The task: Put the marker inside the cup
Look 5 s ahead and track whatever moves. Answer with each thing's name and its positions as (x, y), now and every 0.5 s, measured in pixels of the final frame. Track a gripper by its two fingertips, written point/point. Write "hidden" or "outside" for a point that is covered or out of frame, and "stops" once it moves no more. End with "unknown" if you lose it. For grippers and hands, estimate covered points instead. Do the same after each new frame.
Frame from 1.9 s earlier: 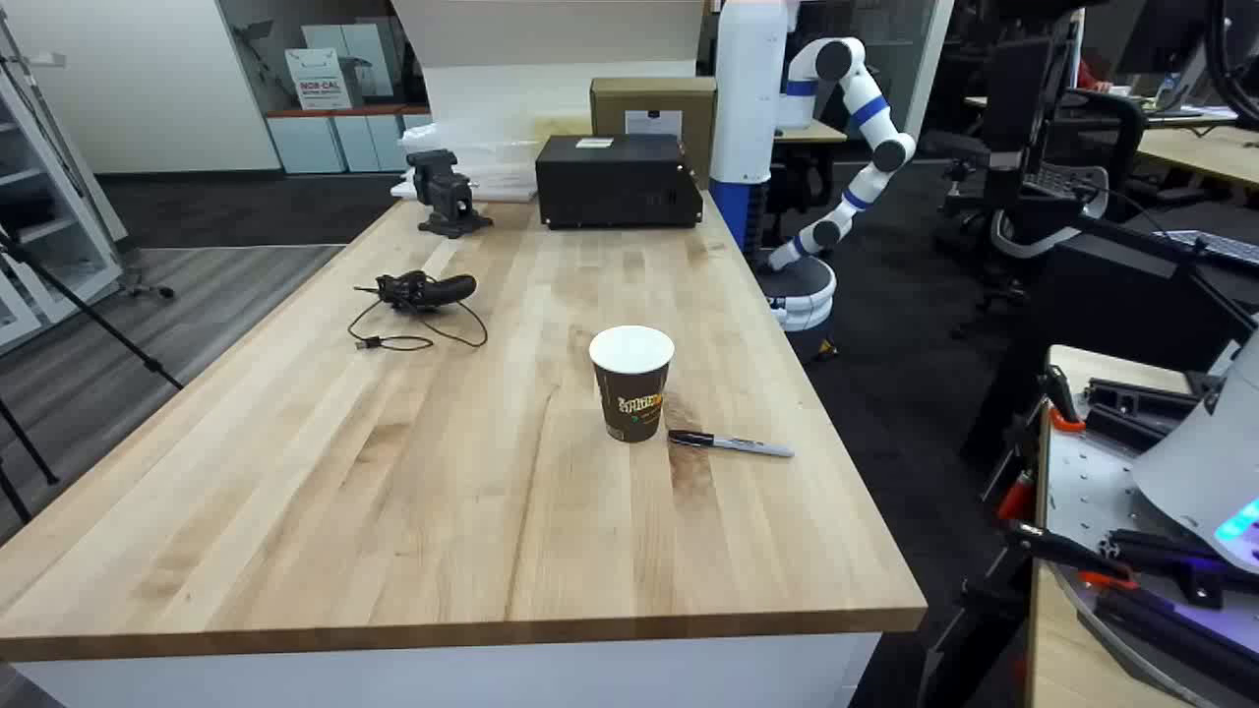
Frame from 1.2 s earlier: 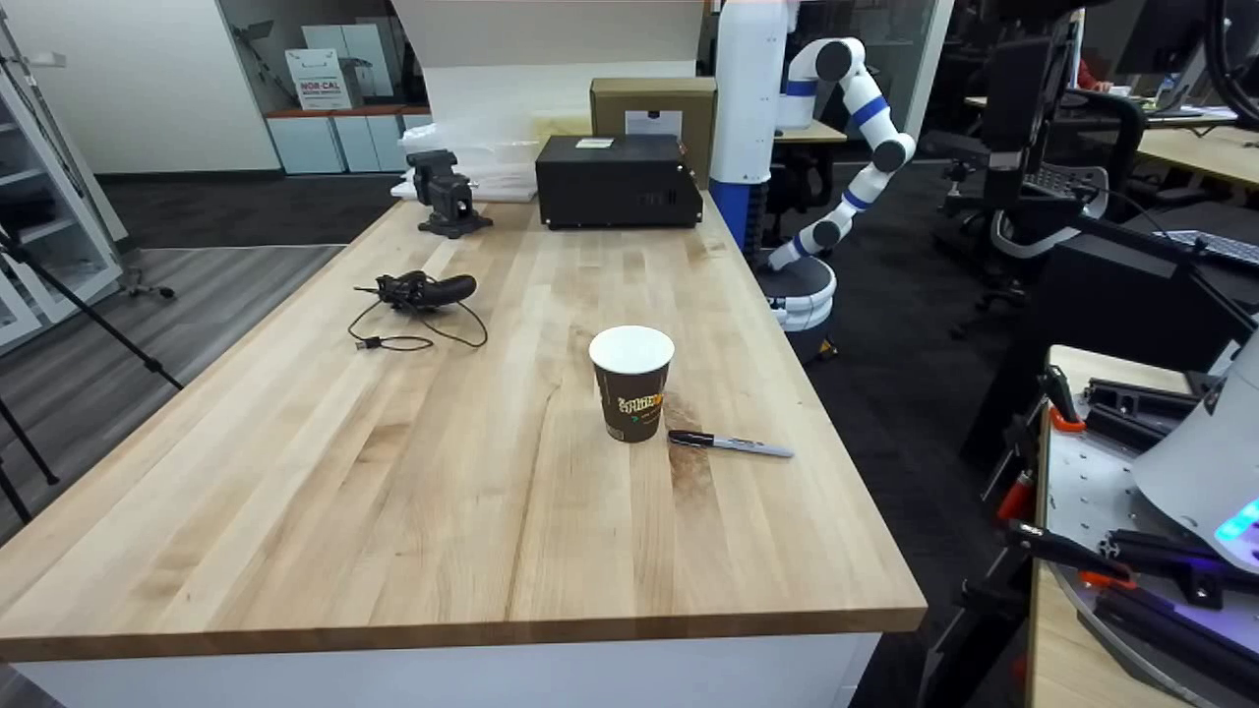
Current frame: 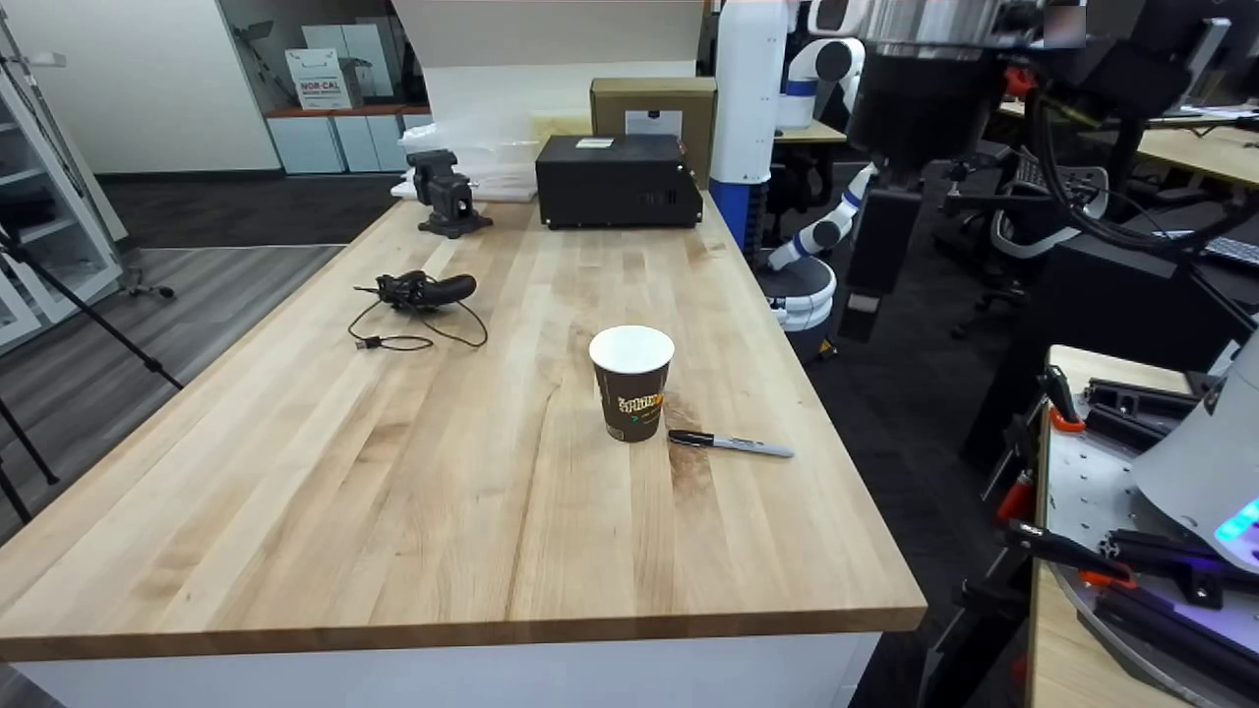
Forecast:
black robot gripper: (854, 338)/(860, 299) (796, 356)/(803, 315) (739, 374)/(746, 331) (705, 394)/(713, 351) (734, 428)/(740, 382) (767, 466)/(771, 416) (778, 485)/(782, 434) (771, 481)/(777, 431) (758, 464)/(767, 421) stops

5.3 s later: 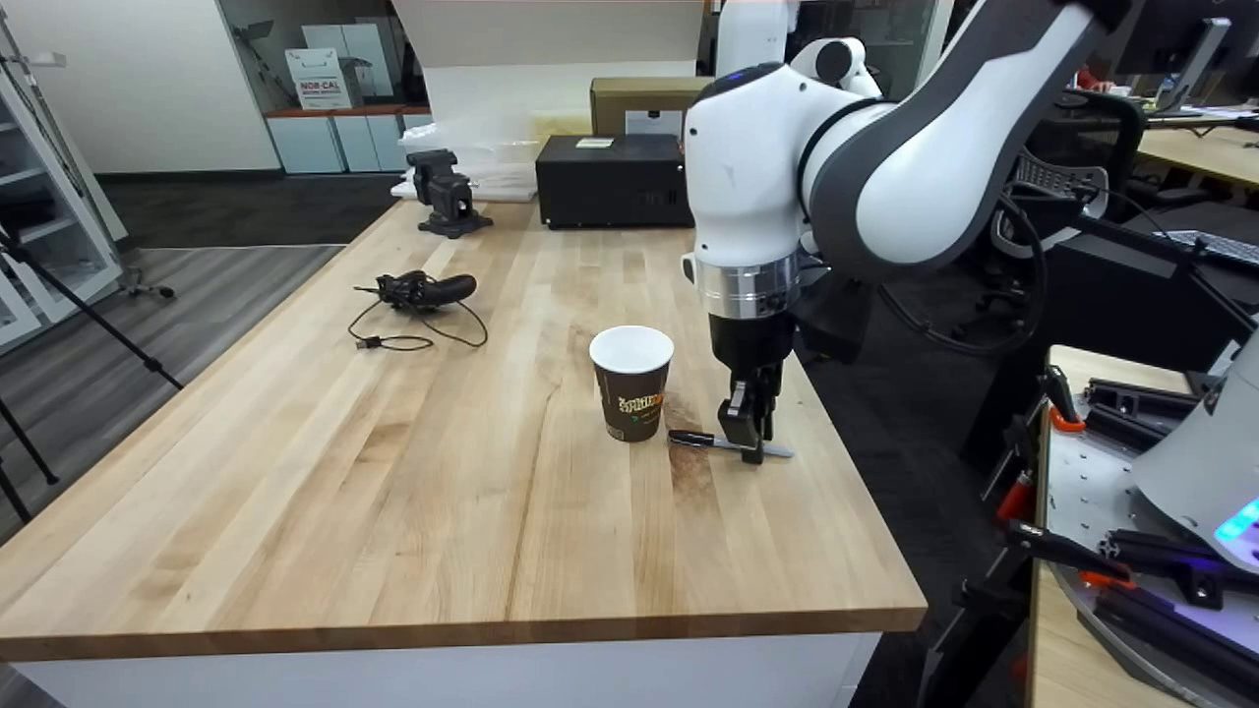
gray marker with black cap: (728, 444) (738, 437) (748, 429) (741, 381) (737, 339) (742, 323) (732, 306) (717, 317) (705, 328) (691, 338) (676, 335)
black robot gripper: (751, 464)/(761, 435) (760, 452)/(766, 431) (769, 441)/(771, 427) (764, 394)/(766, 380) (761, 352)/(763, 339) (767, 334)/(769, 323) (758, 315)/(759, 303) (745, 324)/(745, 313) (731, 334)/(731, 322) (717, 342)/(717, 330) (701, 341)/(702, 329)

